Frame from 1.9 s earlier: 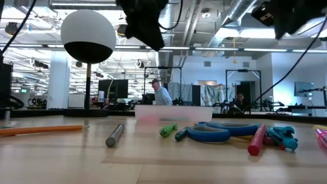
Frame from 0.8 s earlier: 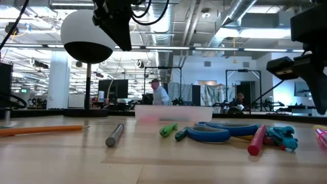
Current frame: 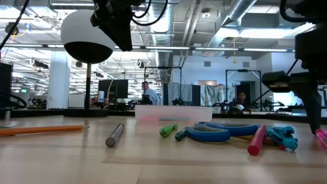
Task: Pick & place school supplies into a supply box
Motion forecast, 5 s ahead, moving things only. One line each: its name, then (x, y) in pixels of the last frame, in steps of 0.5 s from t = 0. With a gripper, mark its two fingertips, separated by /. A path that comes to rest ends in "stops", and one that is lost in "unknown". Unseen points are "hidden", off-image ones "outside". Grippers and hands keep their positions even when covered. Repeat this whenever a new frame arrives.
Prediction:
robot's left gripper: (127, 51)/(131, 51) (126, 51)/(130, 51) (129, 54)/(132, 56) (129, 57)/(132, 58) (129, 57)/(132, 58) (128, 57)/(130, 59) (129, 56)/(132, 58) stops
robot's right gripper: outside/(320, 134) outside/(316, 110) outside outside outside outside outside outside outside outside outside

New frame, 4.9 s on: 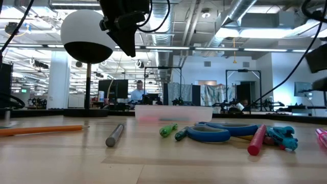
yellow pen: hidden hidden (292, 127) (292, 127) (292, 127) (292, 126) (287, 126) (284, 126) (282, 125) (260, 110) (217, 88)
robot's left gripper: (131, 56)/(134, 57) (116, 55)/(118, 57) (105, 50)/(108, 52) (99, 45)/(103, 47) (97, 48)/(101, 50) (96, 49)/(100, 52) (96, 49)/(100, 51) (98, 48)/(102, 50) (99, 47)/(103, 49) (91, 47)/(94, 50) (80, 42)/(84, 45)
robot's right gripper: outside outside (246, 85)/(245, 85) (267, 92)/(262, 95) (278, 110)/(268, 112) (276, 128)/(268, 128) (277, 134)/(273, 133) (274, 133)/(273, 133) (269, 130)/(269, 130) (254, 115)/(254, 114) (209, 82)/(209, 82)

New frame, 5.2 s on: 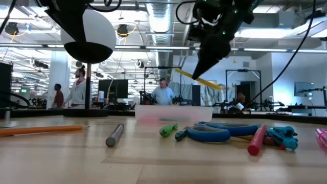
yellow pen: (198, 79) (183, 89) (175, 98) (179, 114) (179, 118) stops
dark green pencil: (2, 128) (2, 128) (2, 128) (2, 128) (2, 128) (2, 128) (2, 128) (2, 128) (5, 128) (9, 128) (13, 127)
robot's left gripper: (78, 42)/(82, 44) (76, 42)/(80, 44) (75, 42)/(80, 44) (77, 42)/(81, 44) (60, 49)/(64, 50) (40, 36)/(42, 31) (23, 62)/(15, 59) outside outside outside outside
robot's right gripper: (194, 78)/(194, 78) (173, 89)/(173, 89) (170, 96)/(170, 96) (172, 98)/(172, 98) (184, 59)/(183, 62) (208, 20)/(205, 25) (223, 9)/(218, 14) (235, 6)/(230, 13) (235, 6)/(231, 13) (234, 7)/(230, 14) (235, 11)/(232, 18)

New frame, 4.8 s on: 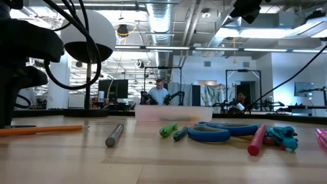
dark green pencil: (11, 127) (15, 127) (14, 127) (54, 113) (94, 99) (125, 92) (150, 89) (168, 103) (172, 118) stops
robot's left gripper: outside outside outside (29, 127)/(29, 127) (84, 106)/(84, 106) (146, 80)/(146, 80) (163, 78)/(163, 78) (165, 90)/(165, 90) (161, 91)/(164, 91) (164, 66)/(167, 63) (146, 64)/(150, 61)
robot's right gripper: (234, 9)/(231, 16) (235, 11)/(232, 18) (235, 10)/(232, 18) (233, 11)/(231, 18) (233, 11)/(231, 18) (229, 15)/(227, 21) (222, 24)/(221, 30) (222, 29)/(220, 34) (226, 31)/(224, 36) (255, 41)/(248, 44) (267, 81)/(256, 82)

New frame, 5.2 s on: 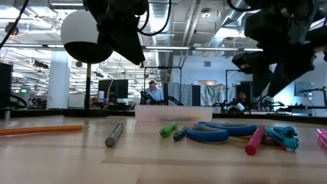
black pen: hidden hidden hidden hidden hidden hidden (206, 78) (189, 86) (171, 100) (170, 117) (170, 117)
teal drawing compass: (282, 137) (282, 137) (282, 137) (285, 137) (289, 136) stops
robot's left gripper: (140, 63)/(144, 61) (134, 64)/(138, 61) (133, 65)/(137, 62) (132, 65)/(137, 62) (133, 64)/(137, 62) (131, 65)/(134, 64) (118, 70)/(121, 71) (112, 71)/(116, 71) (105, 73)/(109, 73) (102, 72)/(107, 72) (81, 78)/(86, 76)
robot's right gripper: (269, 96)/(256, 96) (277, 120)/(262, 119) (285, 137)/(269, 134) (288, 138)/(283, 138) (291, 137)/(290, 137) (283, 120)/(283, 120) (231, 87)/(231, 87) (189, 89)/(189, 89) (171, 101)/(170, 100) (169, 100)/(168, 100) (177, 87)/(177, 88)

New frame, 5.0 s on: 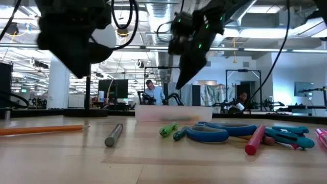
orange pencil: (41, 130) (41, 130) (41, 130) (41, 130) (41, 130) (40, 130) (38, 130) (34, 128) (36, 126) (37, 123) (37, 122)
robot's left gripper: (81, 78)/(86, 76) (36, 74)/(43, 68) (20, 72)/(22, 64) (4, 110)/(4, 104) (30, 108)/(28, 104) (13, 130)/outside (3, 139)/outside (2, 139)/outside (18, 127)/outside (38, 108)/(29, 111) outside/(3, 98)
robot's right gripper: (177, 87)/(177, 88) (196, 46)/(194, 47) (206, 23)/(204, 26) (216, 21)/(214, 24) (217, 20)/(214, 23) (216, 21)/(213, 24) (216, 22)/(214, 25) (216, 22)/(214, 25) (216, 22)/(214, 25) (215, 21)/(213, 24) (211, 18)/(208, 21)

